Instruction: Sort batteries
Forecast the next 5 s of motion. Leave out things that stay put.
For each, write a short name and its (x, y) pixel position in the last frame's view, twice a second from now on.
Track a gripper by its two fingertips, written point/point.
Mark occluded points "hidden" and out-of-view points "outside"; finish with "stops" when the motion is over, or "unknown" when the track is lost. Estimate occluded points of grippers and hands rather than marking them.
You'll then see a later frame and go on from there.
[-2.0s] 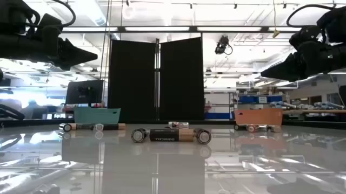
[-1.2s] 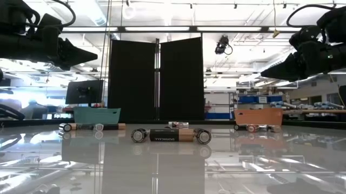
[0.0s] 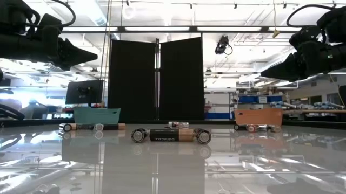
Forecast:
robot's right gripper: (261, 75)/(261, 75) (260, 70)/(260, 71) (257, 49)/(257, 50) (242, 51)/(242, 51) (246, 78)/(246, 78) (242, 99)/(242, 100) (239, 108)/(234, 107) (242, 120)/(234, 119) stops

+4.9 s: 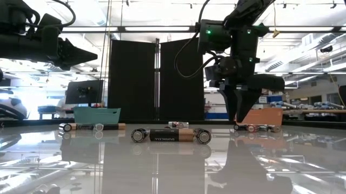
black and copper battery: (242, 127) (242, 127) (234, 122) (227, 117) (220, 112) (239, 109) (252, 110) (252, 112) hidden hidden hidden
black and copper battery: (274, 129) (274, 129) (286, 129) (297, 129) (309, 129) (331, 129) hidden hidden hidden hidden hidden
robot's left gripper: (97, 58)/(97, 58) (96, 41)/(96, 41) (96, 41)/(96, 41) (96, 40)/(96, 40) (96, 40)/(96, 40) (97, 45)/(97, 45) (97, 46)/(97, 46) (97, 48)/(97, 48) stops
robot's right gripper: (239, 121)/(232, 119) (241, 121)/(233, 119) (244, 129)/(236, 127) (242, 133)/(238, 132) (218, 110)/(215, 109) (236, 95)/(237, 94) (248, 113)/(250, 113) (249, 114)/(250, 113) (252, 120)/(254, 120) (254, 124)/(256, 123) (248, 110)/(251, 109)

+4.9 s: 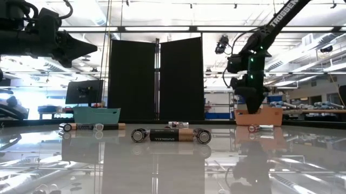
red-tipped silver battery: (65, 127) (65, 127) (65, 127) (65, 127) (62, 127) (58, 126) (55, 126) (93, 79) (103, 88) (105, 101) hidden
robot's left gripper: (97, 49)/(97, 49) (101, 62)/(101, 62) (100, 65)/(100, 65) (73, 84)/(71, 84) (73, 116)/(56, 117) (73, 133)/(56, 136) (67, 126)/(62, 126) (109, 72)/(108, 71) (106, 86)/(107, 86) (106, 110)/(107, 111) (107, 118)/(108, 118)
robot's right gripper: (250, 114)/(254, 114) (245, 83)/(246, 83) (242, 81)/(242, 81) (239, 76)/(239, 76) (239, 76)/(239, 76) (238, 75)/(238, 75) (239, 75)/(239, 75) stops

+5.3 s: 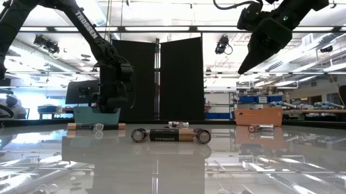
red-tipped silver battery: (254, 128) (254, 128) (254, 128) (254, 128) (254, 128) (254, 128) (254, 128) (249, 129) (233, 128) (220, 127) (208, 127)
silver battery: (264, 127) (264, 127) (264, 127) (264, 127) (264, 127) (264, 127) (264, 127) (259, 128) (245, 128) (233, 128) (227, 127)
robot's left gripper: (105, 120)/(107, 121) (105, 117)/(107, 118) (121, 86)/(122, 86) (143, 68)/(143, 68) (140, 68)/(140, 68) (139, 69)/(139, 69) (140, 69)/(140, 69) (140, 69)/(140, 69) (140, 69)/(140, 69) (139, 73)/(139, 72) (138, 77)/(138, 77)
robot's right gripper: (240, 72)/(239, 73) (239, 72)/(239, 73) (238, 73)/(238, 73) (273, 91)/(273, 92) (340, 104)/(340, 104) outside outside outside outside (236, 103)/(237, 105) (226, 102)/(224, 107)

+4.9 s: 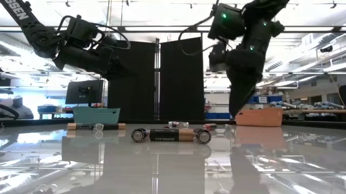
red-tipped silver battery: (210, 127) (200, 126) (191, 126) (185, 125) (181, 125) stops
silver battery: (228, 127) (227, 127) (227, 127) (237, 117) (268, 76) hidden hidden hidden hidden hidden hidden
robot's left gripper: (138, 76)/(138, 76) (138, 77)/(138, 77) (137, 80)/(137, 80) (137, 81)/(137, 80) (138, 79)/(138, 79) (139, 80)/(139, 79) (138, 81)/(138, 81) (137, 83)/(137, 83) (135, 87)/(135, 87) (135, 86)/(135, 86) (133, 88)/(133, 88)
robot's right gripper: (231, 108)/(232, 113) (232, 115)/(220, 114) (235, 131)/(224, 130) (238, 120)/(235, 120) (297, 63)/(293, 66) outside outside outside outside outside (235, 66)/(235, 67)

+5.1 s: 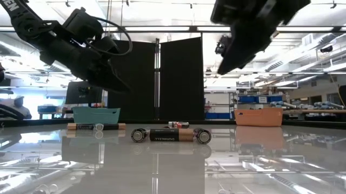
robot's left gripper: (131, 93)/(131, 92) (133, 91)/(133, 91) (135, 83)/(135, 83) (135, 79)/(135, 78) (130, 78)/(129, 78) (128, 89)/(128, 89) (126, 91)/(126, 91) (125, 94)/(125, 94) (125, 94)/(125, 94) (123, 96)/(123, 96) (115, 108)/(115, 107)
robot's right gripper: (219, 69)/(218, 70) (200, 75)/(200, 76) (206, 81)/(206, 82) (195, 62)/(195, 64) (197, 46)/(198, 49) (185, 80)/(190, 83) (172, 98)/(180, 102) (172, 113)/(181, 115) (177, 116)/(186, 117) (149, 92)/(155, 95) (179, 77)/(183, 78)

